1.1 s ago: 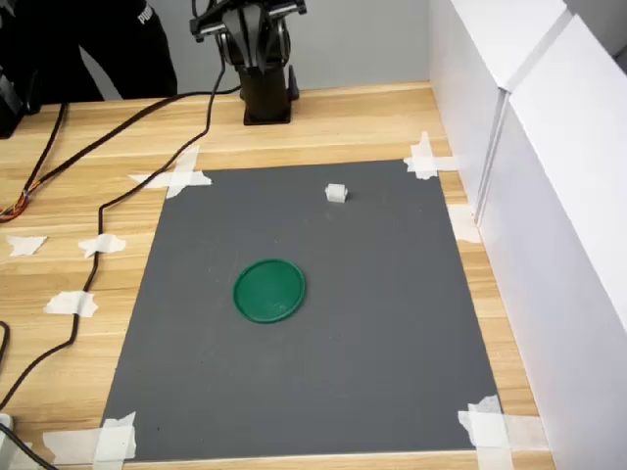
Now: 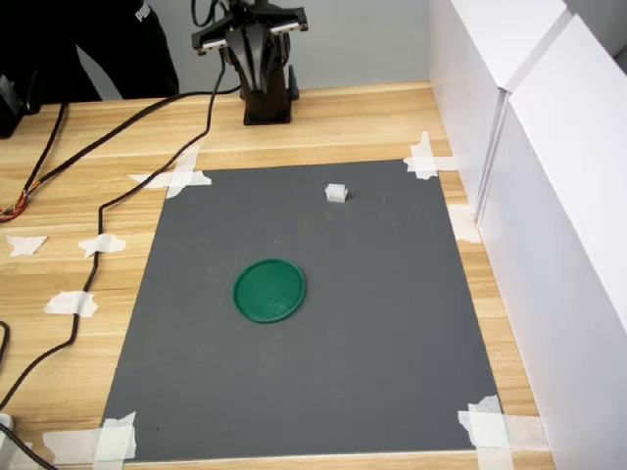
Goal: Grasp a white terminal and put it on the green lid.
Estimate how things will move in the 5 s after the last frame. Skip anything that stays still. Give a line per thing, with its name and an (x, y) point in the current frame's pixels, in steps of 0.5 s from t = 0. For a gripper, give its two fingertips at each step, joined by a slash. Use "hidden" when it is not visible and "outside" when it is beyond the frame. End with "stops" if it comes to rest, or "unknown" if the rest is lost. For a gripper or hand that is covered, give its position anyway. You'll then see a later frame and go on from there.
gripper: (260, 96)/(260, 96) (254, 82)/(254, 82) (269, 71)/(269, 71) (294, 85)/(294, 85) (316, 108)/(312, 114) (328, 91)/(308, 127) (337, 100)/(332, 132) (334, 134)/(334, 167) (344, 159)/(338, 193) (344, 170)/(338, 203) (340, 179)/(332, 213)

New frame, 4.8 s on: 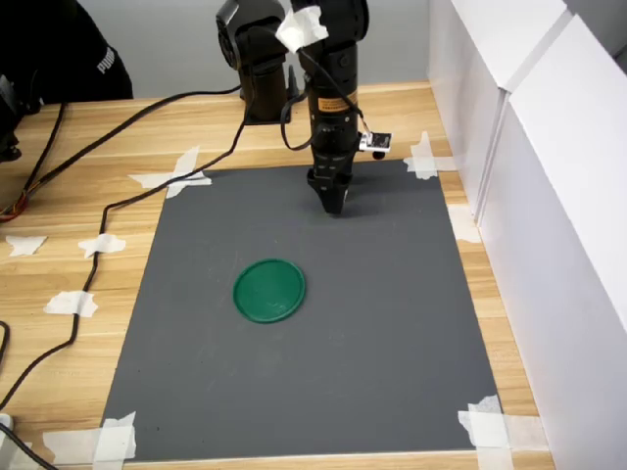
white terminal block: (336, 193) (336, 193) (338, 187) (312, 173) (262, 239) (265, 267) (255, 273) stops
gripper: (341, 177)/(333, 211) (338, 184)/(332, 209) (336, 188)/(335, 193) (309, 175)/(305, 180) (262, 236)/(256, 242) (267, 264)/(261, 270) (277, 255)/(244, 291) (268, 189)/(231, 204) (246, 111)/(246, 111) (251, 96)/(251, 96) (256, 94)/(256, 94)

